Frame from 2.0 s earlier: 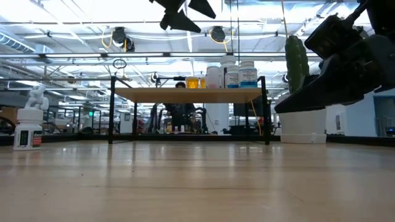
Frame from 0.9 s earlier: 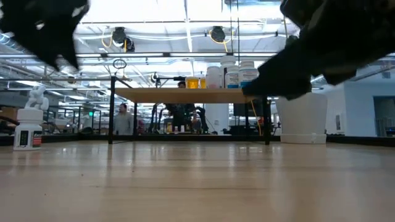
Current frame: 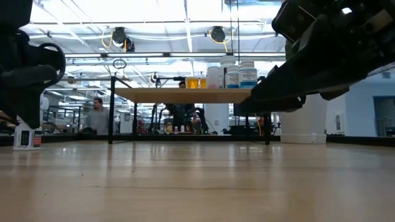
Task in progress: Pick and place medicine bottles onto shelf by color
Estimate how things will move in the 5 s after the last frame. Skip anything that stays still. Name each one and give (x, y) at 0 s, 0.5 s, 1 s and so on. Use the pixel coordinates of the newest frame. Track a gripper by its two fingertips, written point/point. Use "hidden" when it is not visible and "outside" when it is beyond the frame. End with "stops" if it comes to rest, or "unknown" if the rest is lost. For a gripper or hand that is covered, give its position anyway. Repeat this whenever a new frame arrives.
small white medicine bottle: (28, 129) (54, 113) (131, 67) (178, 61) (188, 79) (194, 81) stops
robot's left gripper: (25, 125)/(36, 128) (46, 113)/(54, 114) (138, 59)/(144, 57) (178, 63)/(185, 60) (185, 79)/(191, 78) (188, 81)/(196, 79) (175, 71)/(186, 68) (121, 49)/(131, 41) outside outside outside
robot's right gripper: (250, 97)/(239, 110) (250, 97)/(239, 111) (241, 112)/(234, 119) (245, 129)/(238, 131) (252, 138)/(245, 139) (253, 138)/(245, 139) (261, 150)/(252, 148) (273, 154)/(262, 153) (263, 142)/(255, 145) (251, 139)/(244, 140) (228, 122)/(222, 127)

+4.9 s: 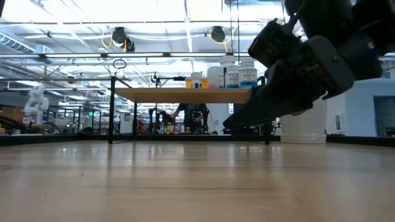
orange pill bottle: hidden hidden hidden hidden (112, 112) (140, 99) (168, 87) (191, 77) stops
robot's left gripper: outside outside outside (10, 128)/(23, 122) (113, 116)/(124, 110) (170, 68)/(180, 61) (185, 74)/(195, 69) (187, 84)/(198, 80) (188, 70)/(202, 63) (143, 31)/(156, 22) outside
robot's right gripper: (232, 123)/(225, 128) (220, 114)/(214, 121) (219, 113)/(214, 120) (219, 115)/(214, 121) (226, 119)/(220, 124) (225, 118)/(219, 123) (227, 120)/(220, 125) (229, 125)/(223, 128) (234, 133)/(227, 135) (244, 138)/(234, 139) (242, 133)/(233, 136)

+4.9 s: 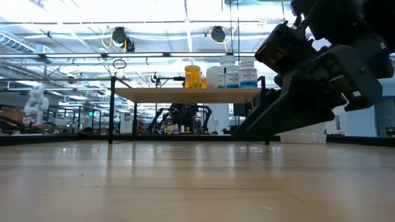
green caffeine bottle: hidden hidden hidden hidden (54, 104) (127, 80) (160, 70) (171, 74) (169, 79) (159, 85) (152, 87)
robot's left gripper: outside outside outside outside (3, 71)/outside (134, 71)/(131, 70) (159, 58)/(160, 57) (165, 66)/(168, 65) (166, 73)/(170, 72) (167, 72)/(171, 71) (151, 82)/(158, 82)
robot's right gripper: (245, 136)/(235, 137) (234, 125)/(227, 130) (242, 138)/(234, 141) (244, 139)/(236, 142) (236, 120)/(226, 127) (238, 126)/(227, 131) (239, 135)/(229, 137) (233, 136)/(225, 138) stops

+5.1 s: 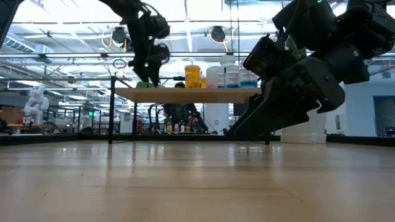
green caffeine bottle: (151, 87) (151, 86) (154, 59) (161, 41) (171, 36) (180, 27) (180, 24) hidden hidden hidden (173, 31)
robot's left gripper: (149, 86)/(157, 86) (145, 92)/(151, 93) (145, 68)/(151, 65) (160, 46)/(163, 33) (165, 50)/(167, 35) (174, 44)/(175, 24) (182, 40)/(183, 14) outside outside outside (179, 18)/(181, 12)
robot's right gripper: (234, 137)/(226, 139) (233, 135)/(226, 138) (225, 113)/(217, 101) (194, 39)/(198, 24) (188, 40)/(192, 20) (189, 46)/(190, 31) (188, 36)/(188, 33) outside/(210, 4) outside outside (214, 45)/(212, 59)

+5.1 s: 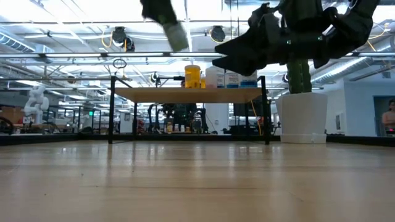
green caffeine bottle: (173, 31) (167, 72) (169, 79) (171, 81) (172, 86) (173, 85) (170, 83) (168, 84) (166, 73) (170, 42) (175, 24)
robot's left gripper: (174, 30)/(177, 25) (165, 80)/(171, 75) (168, 79)/(174, 73) (168, 79)/(177, 71) (164, 78)/(172, 75) (171, 74)/(178, 73) (174, 87)/(178, 86) (171, 91)/(173, 90) (153, 83)/(156, 83) (166, 55)/(169, 45) (173, 42)/(177, 22)
robot's right gripper: (214, 50)/(213, 63) (212, 55)/(211, 67) (212, 58)/(211, 69) (212, 58)/(211, 69) (213, 61)/(212, 72) (214, 62)/(212, 73) (214, 64)/(212, 74) (214, 64)/(212, 74) (215, 60)/(211, 70) (209, 37)/(209, 28) (192, 29)/(195, 15)

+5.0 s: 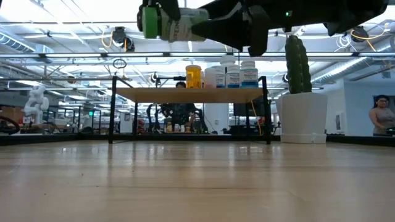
green caffeine bottle: (175, 24) (181, 19) (187, 20) (208, 0) (226, 0) (218, 0) (209, 1) (201, 1) (189, 23) (176, 44) (164, 54)
robot's left gripper: (173, 42)/(177, 22) (178, 38)/(180, 13) (185, 38)/(188, 15) outside outside outside outside outside (165, 31)/(169, 23) (156, 73)/(161, 69) (155, 55)/(159, 51)
robot's right gripper: (192, 29)/(195, 15) (194, 28)/(191, 16) (192, 22)/(190, 21) outside outside outside outside (222, 3)/(214, 25) (212, 59)/(206, 72) (211, 71)/(205, 82) (211, 73)/(206, 83)

